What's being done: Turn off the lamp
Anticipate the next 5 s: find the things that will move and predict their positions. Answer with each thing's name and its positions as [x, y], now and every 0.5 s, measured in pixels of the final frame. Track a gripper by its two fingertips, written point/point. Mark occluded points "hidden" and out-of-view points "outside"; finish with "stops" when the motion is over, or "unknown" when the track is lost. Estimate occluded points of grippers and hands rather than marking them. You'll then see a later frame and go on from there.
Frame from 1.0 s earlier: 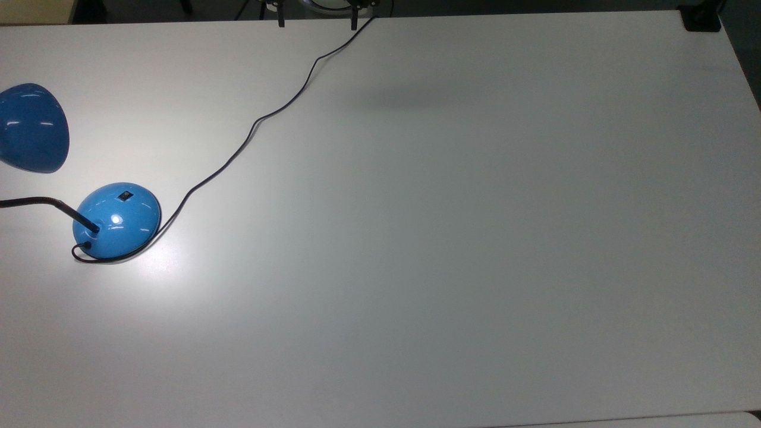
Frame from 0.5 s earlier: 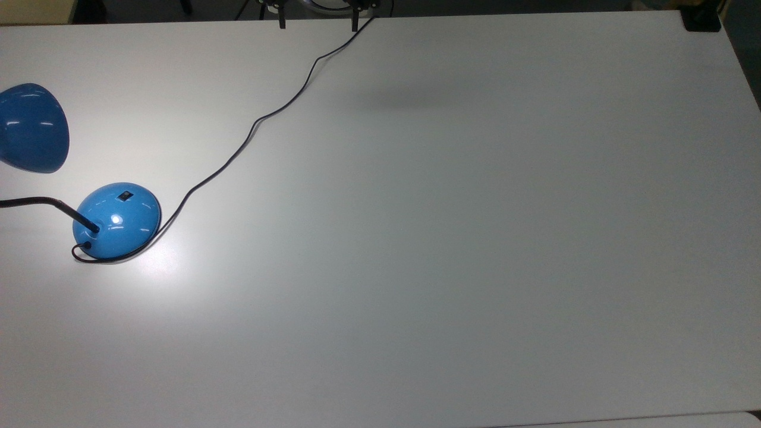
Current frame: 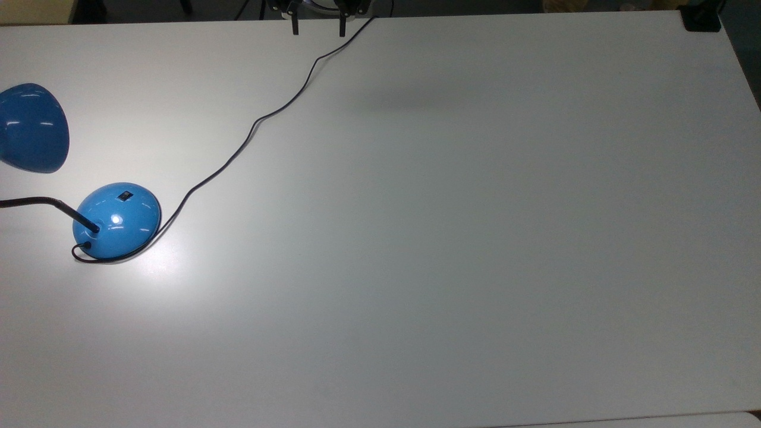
gripper: [296, 28]/[341, 29] [317, 32]/[318, 32] [296, 42]/[296, 42] [240, 108]/[241, 108] [193, 157]/[193, 157] [163, 183]/[164, 183] [148, 188]/[148, 188] [136, 186]/[136, 186] [129, 190]/[129, 190] stops

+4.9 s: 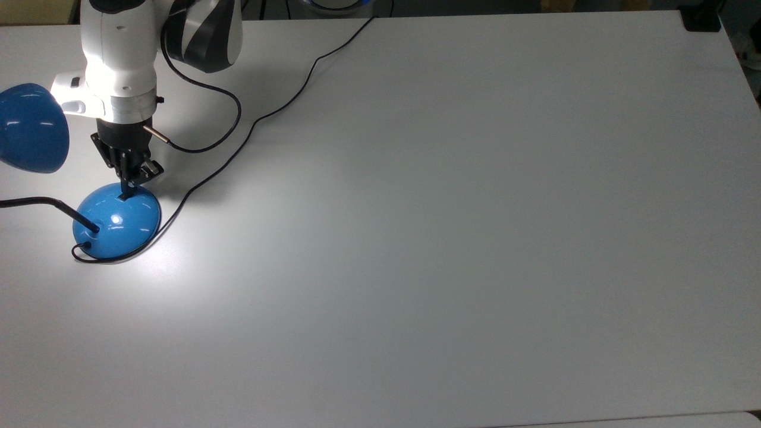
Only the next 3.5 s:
gripper: [130, 192]/[130, 192] [131, 192]/[132, 192] [155, 183]/[155, 183] [254, 162]/[254, 162] [318, 98]/[318, 98] [336, 42]/[337, 42] [308, 37]/[354, 37] [299, 31]/[365, 34]

